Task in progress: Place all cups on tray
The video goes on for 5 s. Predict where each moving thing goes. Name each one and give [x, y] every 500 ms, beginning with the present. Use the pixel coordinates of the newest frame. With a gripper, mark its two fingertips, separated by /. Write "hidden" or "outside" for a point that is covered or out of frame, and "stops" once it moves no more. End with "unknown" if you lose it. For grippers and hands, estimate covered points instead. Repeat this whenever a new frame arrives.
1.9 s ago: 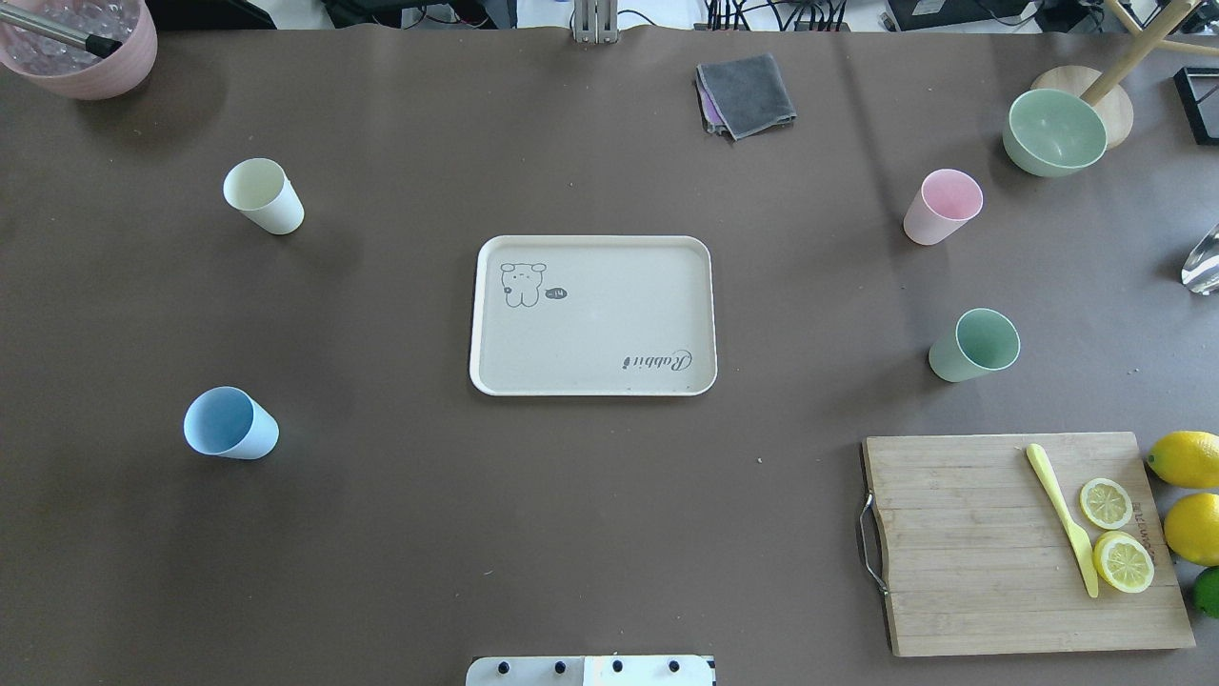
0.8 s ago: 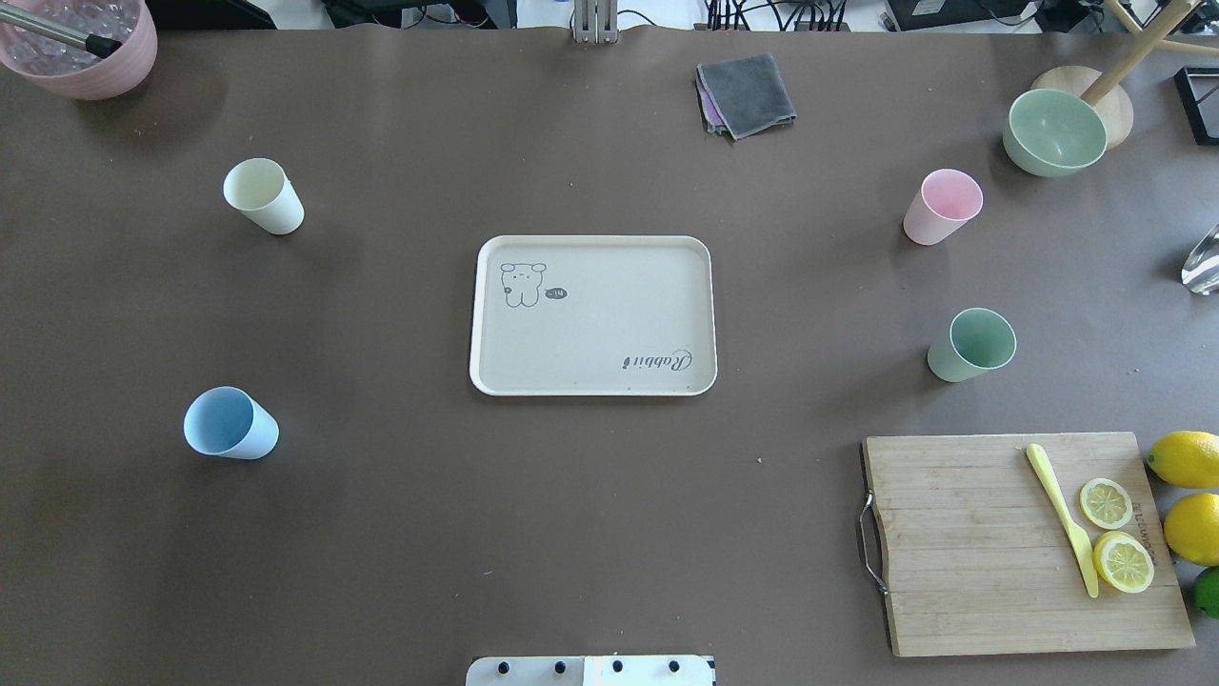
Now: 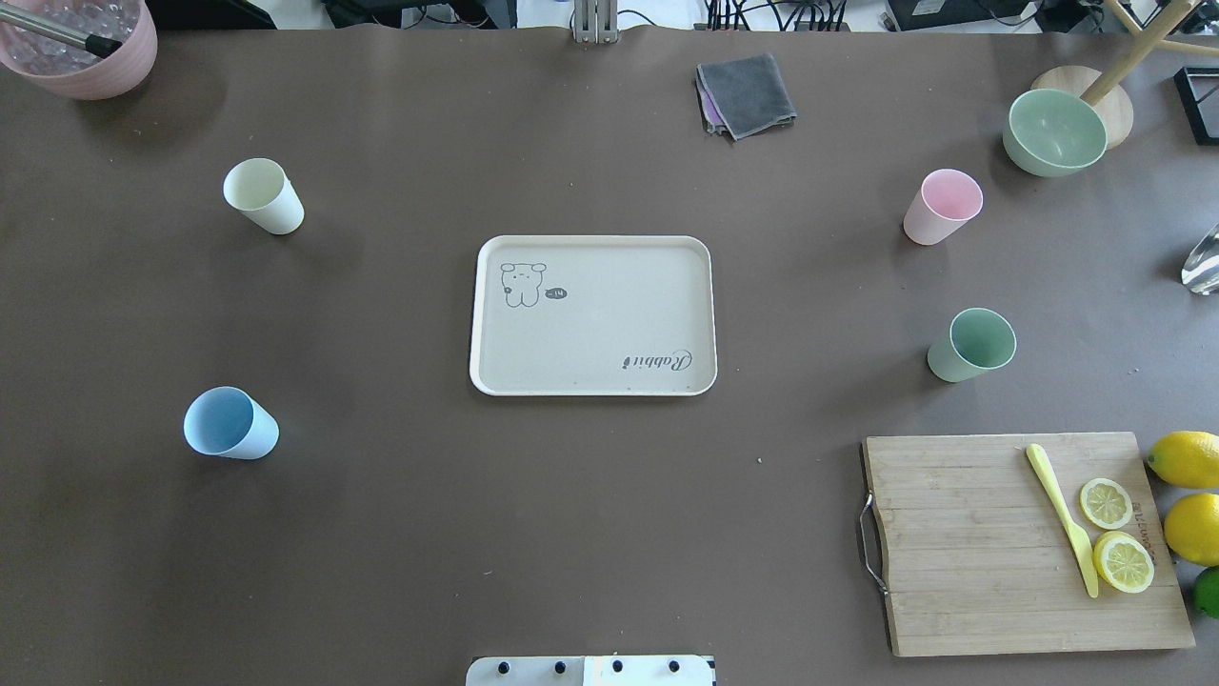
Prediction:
blue cup: [231, 423] [231, 423] [231, 423] [231, 423] [231, 423] [231, 423] [247, 416] [341, 374] [439, 332] [480, 323] [495, 331]
green cup: [973, 345] [973, 345] [973, 345] [973, 345] [973, 345] [973, 345] [973, 345] [973, 345] [973, 345] [973, 345] [860, 288]
robot's left gripper: outside outside outside/[25, 234] [115, 331]/[186, 344] [134, 389]/[197, 406] [151, 410]/[206, 426] [207, 412]/[223, 415] [331, 356]/[333, 356] [425, 320]/[427, 320] [460, 326]/[461, 326] [458, 324]/[485, 324]
robot's right gripper: outside outside outside [1202, 316]/outside [1141, 314]/[1194, 304] [1116, 310]/[1168, 299] [1063, 306]/[1114, 300] [1003, 319]/[1056, 316] [983, 341]/[1032, 337] [976, 343]/[981, 343] [888, 283]/[891, 284]

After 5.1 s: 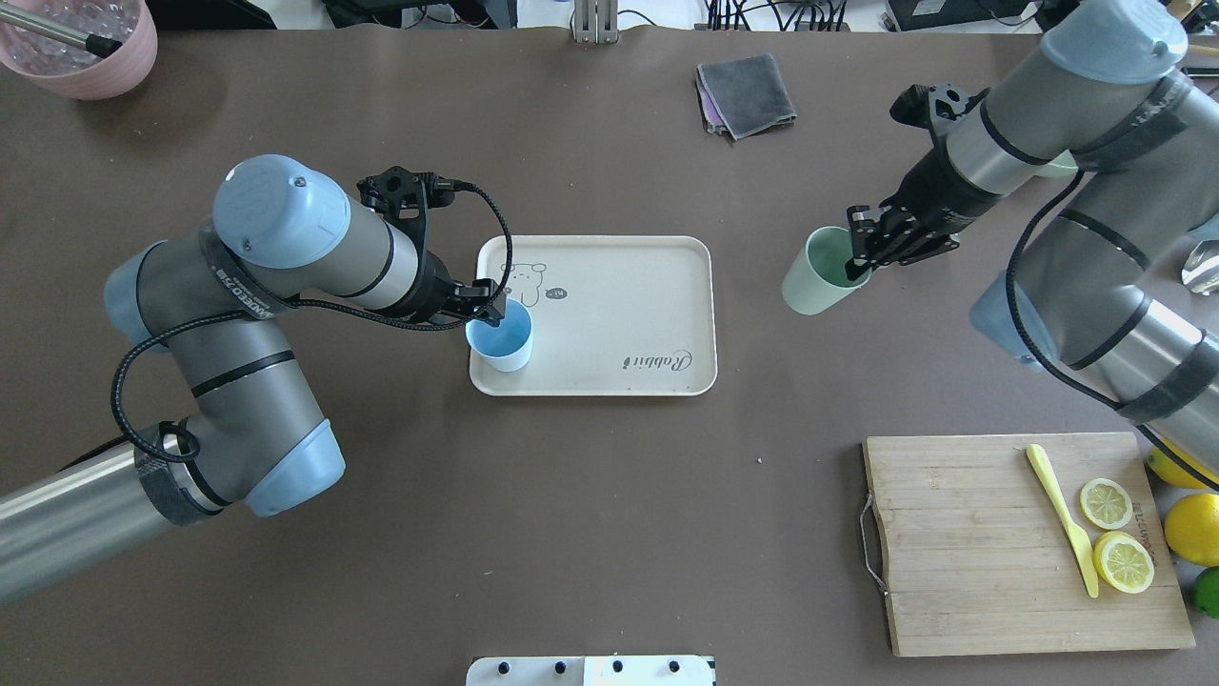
green cup: [827, 271] [688, 301] [657, 342] stops
cream cup: [263, 196] [263, 196] [263, 196] [263, 196] [273, 197] [358, 201] [442, 206] [485, 223] [517, 266] [528, 280] [528, 280]
pink cup: [943, 206] [943, 206] [943, 206] [943, 206] [943, 206] [943, 206] [943, 206] [916, 203] [840, 193] [753, 209] [661, 263]
robot's left gripper: [445, 318]/[489, 318] [327, 224]/[394, 230] [208, 144]/[273, 157] [181, 151]/[244, 166] [206, 183]/[251, 195] [302, 183]/[304, 184] [407, 183]/[409, 183] [484, 251]/[486, 251] [496, 265]/[510, 265] [373, 162]/[442, 164] [268, 145]/[340, 149]
robot's right gripper: [849, 276]/[851, 277] [708, 305]/[710, 306] [669, 328]/[688, 332] [692, 266]/[762, 284] [848, 207]/[916, 220] [946, 186]/[1011, 187] [964, 196]/[1026, 194] [957, 211]/[986, 211] [892, 192]/[894, 192] [735, 233]/[737, 233] [673, 282]/[684, 284]

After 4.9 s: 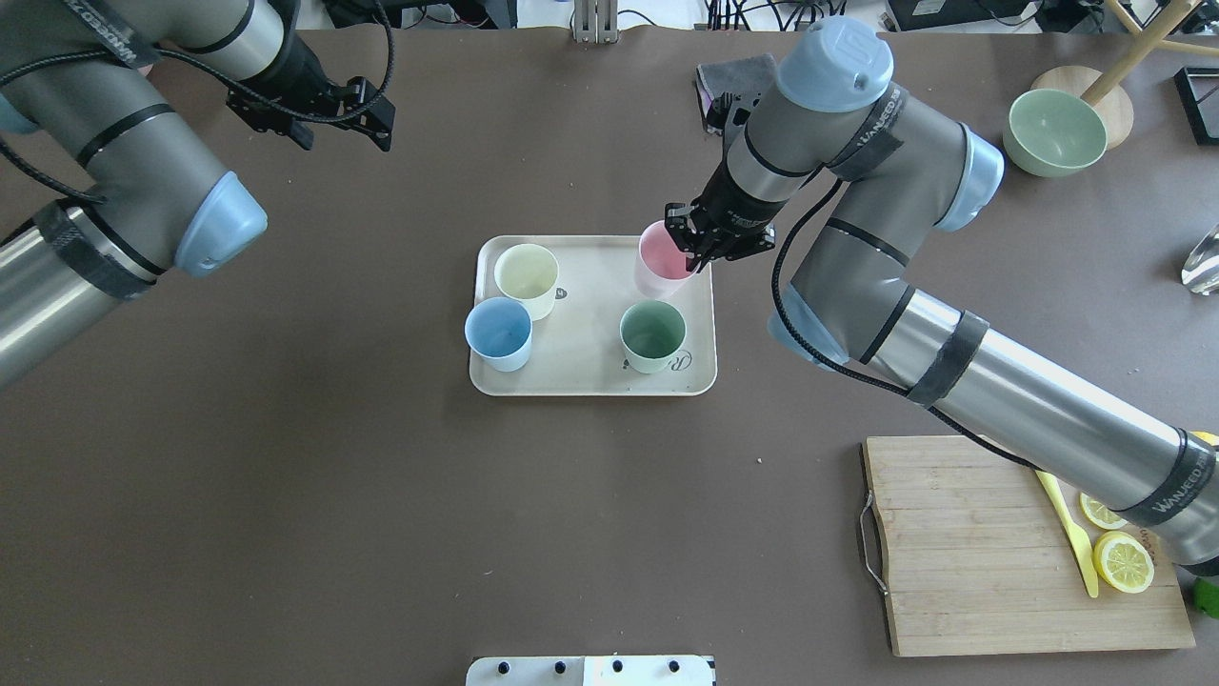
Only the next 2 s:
pink cup: [665, 257] [651, 278] stops
robot's left gripper: [290, 143]/[362, 147] [212, 149]/[284, 157] [31, 163]/[104, 187] outside outside
robot's right gripper: [681, 277]/[684, 278] [717, 242]/[763, 251] [965, 210]/[1028, 217] [1182, 273]/outside outside

